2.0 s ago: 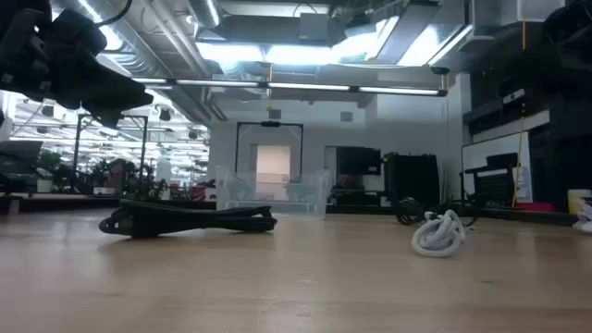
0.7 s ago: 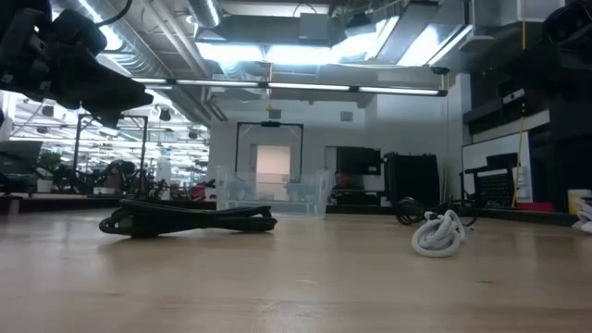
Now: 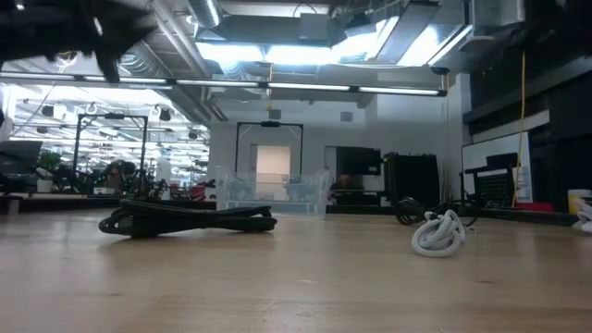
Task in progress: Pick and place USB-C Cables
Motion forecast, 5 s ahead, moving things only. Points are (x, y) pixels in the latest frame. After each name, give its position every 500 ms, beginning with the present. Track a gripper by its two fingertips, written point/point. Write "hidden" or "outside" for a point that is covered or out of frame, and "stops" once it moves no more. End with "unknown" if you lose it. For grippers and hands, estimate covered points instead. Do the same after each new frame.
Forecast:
white cable bundle with purple tie: (588, 216) (588, 216) (588, 216) (588, 216) (588, 216) (585, 220) (583, 219) (495, 194) (385, 162) (295, 150) (289, 205)
robot's left gripper: (158, 14)/(153, 2) outside (258, 67)/(258, 65) (259, 64)/(260, 62) (259, 64)/(260, 62) (259, 64)/(260, 62) (259, 64)/(260, 62) (259, 64)/(260, 62) (252, 55)/(254, 54) (248, 40)/(249, 38) (247, 43)/(248, 42)
robot's right gripper: outside outside (501, 115)/(504, 122) (584, 205)/outside outside outside outside (490, 173)/(491, 173) (331, 85)/(331, 85) (293, 152)/(294, 153) (322, 132)/(325, 135)

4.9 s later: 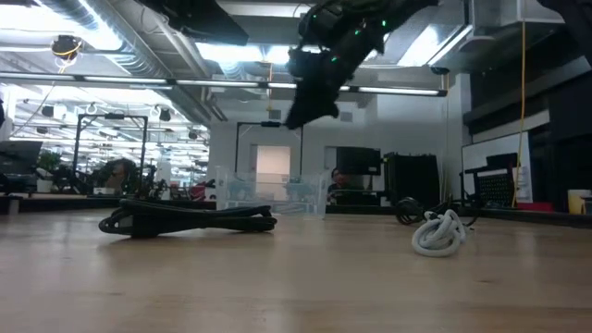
robot's right gripper: (291, 125)/(294, 128) (421, 164)/(424, 164) (401, 190)/(405, 189) (413, 226)/(419, 225) (414, 236)/(417, 235) (395, 198)/(396, 198) (377, 179)/(378, 179) (368, 175)/(369, 175) (366, 173)/(367, 173) (359, 169)/(365, 169) (366, 173)/(376, 171)

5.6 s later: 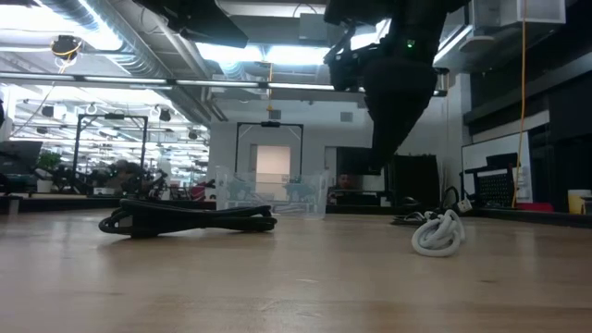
thin black looped cable: (431, 211) (430, 212) (426, 213) (424, 213) (407, 211) (382, 193) (324, 123) (279, 129) (283, 193) (288, 197) (288, 197)
robot's right gripper: (369, 173)/(372, 172) (473, 198)/(467, 187) (425, 200)/(424, 192) (433, 219)/(435, 209) (436, 243)/(441, 233) (396, 204)/(396, 203) (337, 121)/(338, 120) (291, 132)/(292, 132) (289, 143)/(295, 144) (410, 125)/(414, 128) (523, 86)/(510, 92)

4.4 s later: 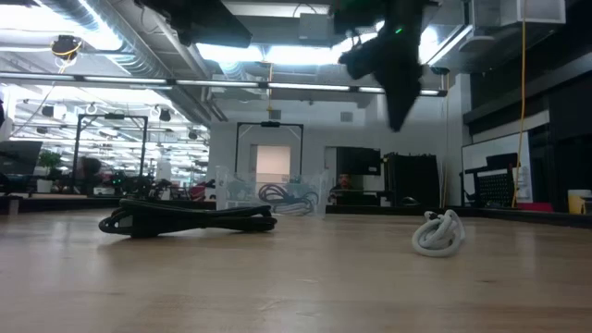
black wrapped cable bundle: hidden hidden hidden hidden hidden (520, 134) (448, 66) (349, 50) (288, 90) (270, 143) (260, 184)
robot's left gripper: (249, 43)/(252, 39) (250, 46)/(252, 41) (253, 67)/(257, 62) (254, 67)/(257, 61) (254, 66)/(257, 61) (254, 66)/(257, 60) (254, 65)/(258, 60) (248, 71)/(250, 65) (241, 80)/(243, 75) stops
robot's right gripper: (392, 129)/(396, 133) (499, 97)/(490, 100) outside outside outside outside (459, 54)/(459, 53) (392, 98)/(393, 97) (297, 116)/(298, 116) (278, 155)/(281, 156) (319, 148)/(326, 153)

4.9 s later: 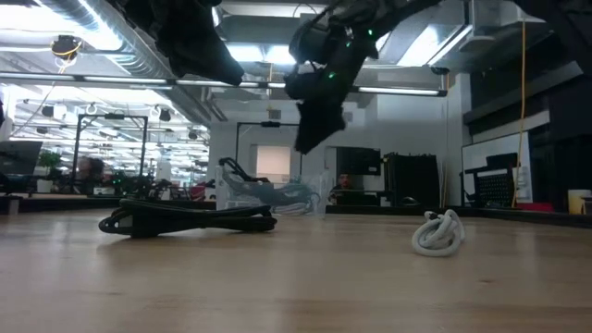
white coiled cable: (438, 234) (438, 234) (438, 234) (438, 234) (422, 215) (382, 167) (341, 119) (315, 87) (310, 96) (303, 147) (293, 194)
robot's right gripper: (296, 148)/(302, 152) (415, 136)/(414, 137) (497, 152)/(487, 153) (439, 155)/(410, 157) (449, 242)/(415, 233) (372, 208)/(368, 205) (326, 94)/(328, 91) (292, 81)/(293, 81) (305, 106)/(306, 108) (281, 125)/(284, 129) (304, 115)/(308, 123)

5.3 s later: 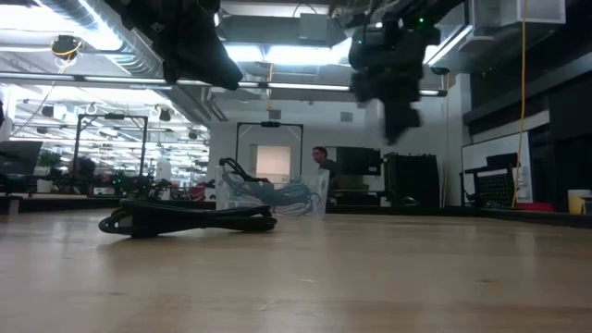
long black cable bundle: (187, 219) (187, 219) (187, 219) (191, 222) (196, 220) (201, 217) (201, 217) (201, 217) (216, 184) (232, 150) (248, 117)
robot's left gripper: (237, 87)/(241, 80) (233, 165)/(239, 157) (186, 181)/(191, 175) (160, 235)/(163, 236) (159, 251)/(160, 252) (202, 182)/(202, 182) (204, 183)/(205, 184) (211, 206)/(215, 210) (203, 230)/(204, 238) (202, 234)/(203, 236) (252, 130)/(253, 131)
robot's right gripper: (382, 138)/(385, 146) (449, 167)/(448, 172) (448, 174)/(445, 177) (437, 174)/(435, 177) (433, 173)/(430, 177) stops

